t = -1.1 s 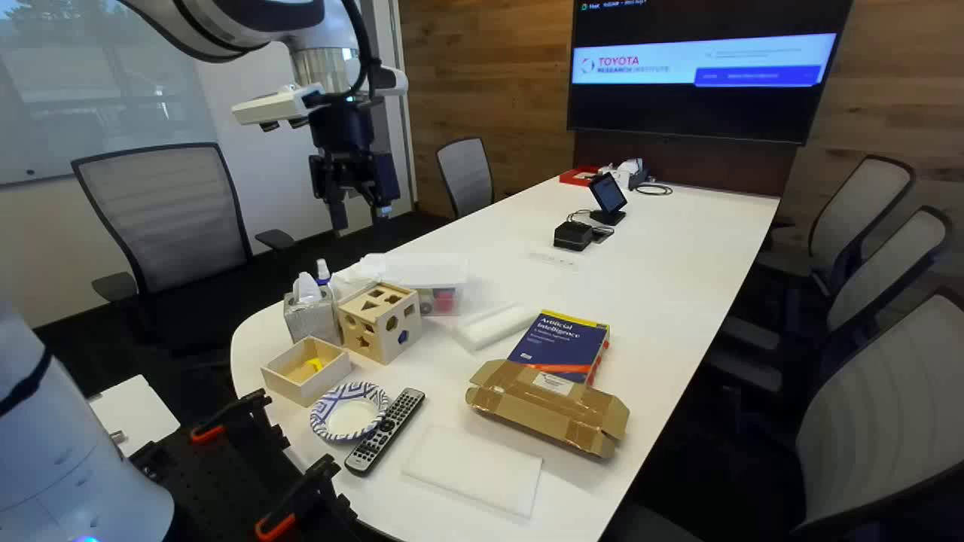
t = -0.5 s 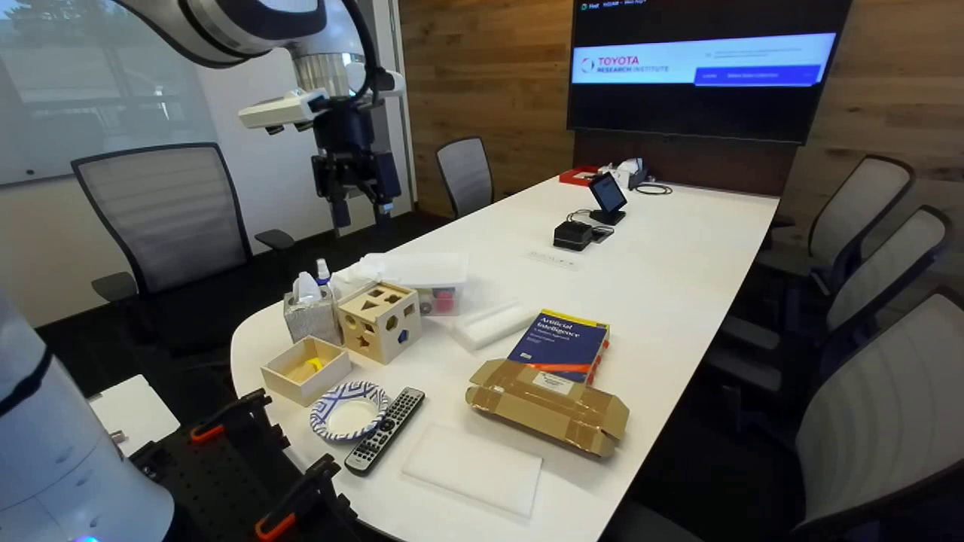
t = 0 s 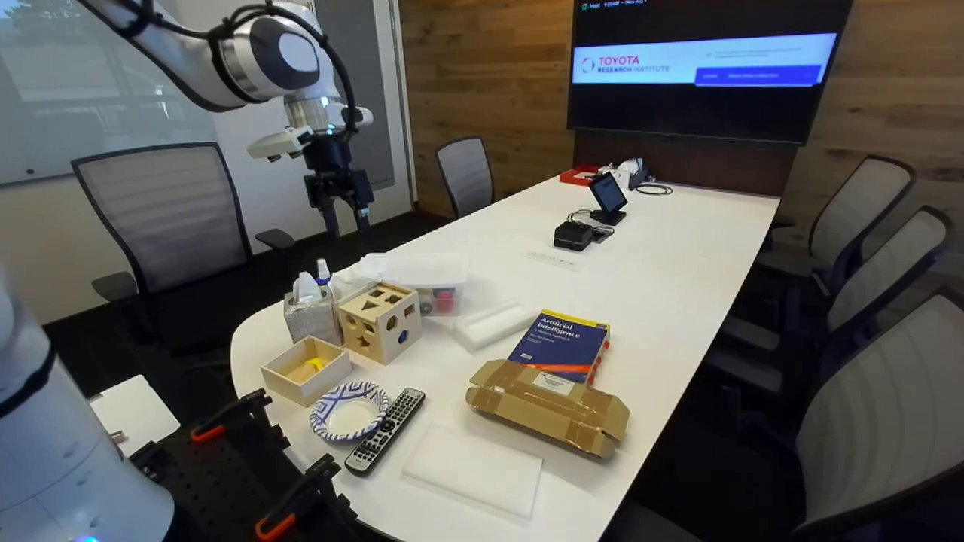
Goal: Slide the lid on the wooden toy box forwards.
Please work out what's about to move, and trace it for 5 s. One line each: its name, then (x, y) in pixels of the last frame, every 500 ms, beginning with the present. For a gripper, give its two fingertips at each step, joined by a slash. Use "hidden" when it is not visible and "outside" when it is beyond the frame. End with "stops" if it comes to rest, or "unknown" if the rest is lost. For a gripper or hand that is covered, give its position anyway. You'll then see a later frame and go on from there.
wooden lid with shape holes: (377, 300) (377, 300) (377, 300) (377, 300) (377, 300) (377, 300) (372, 301) (361, 305) (351, 309) (341, 314) (333, 317)
wooden shape sorter box: (380, 322) (380, 322) (380, 322) (380, 322) (380, 322) (380, 322) (376, 324) (368, 327) (360, 331) stops
gripper: (365, 229)/(335, 229) (380, 255)/(353, 251) (392, 274)/(366, 267) (388, 294)/(363, 285) (394, 299)/(369, 290) (395, 300)/(371, 291) (391, 302)/(368, 292) (378, 306)/(356, 294) (369, 311)/(348, 298) (361, 316)/(340, 301) (354, 319)/(333, 303)

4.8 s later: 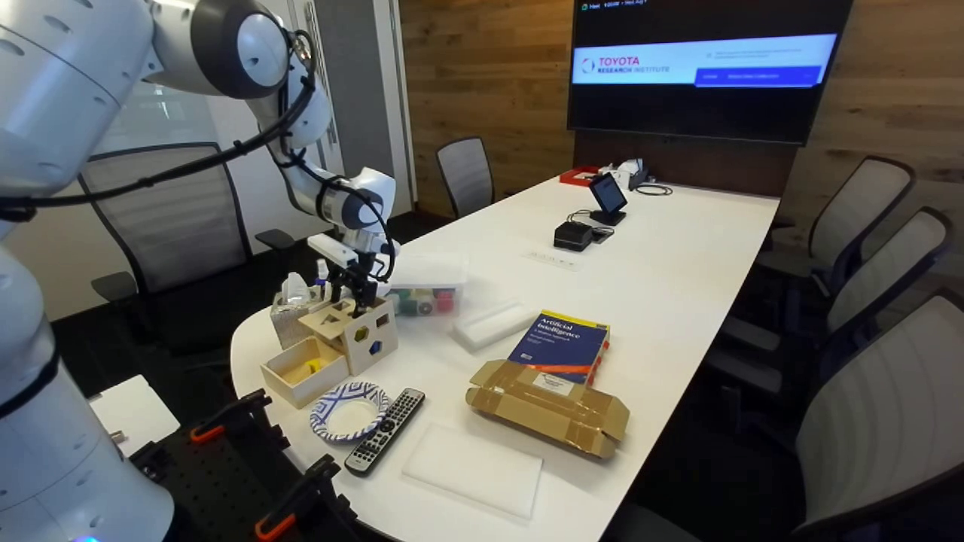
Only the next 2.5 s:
gripper: (357, 318)/(336, 303) (349, 321)/(327, 305) (342, 324)/(321, 308) (344, 323)/(322, 306) (353, 308)/(332, 292) (367, 271)/(345, 262)

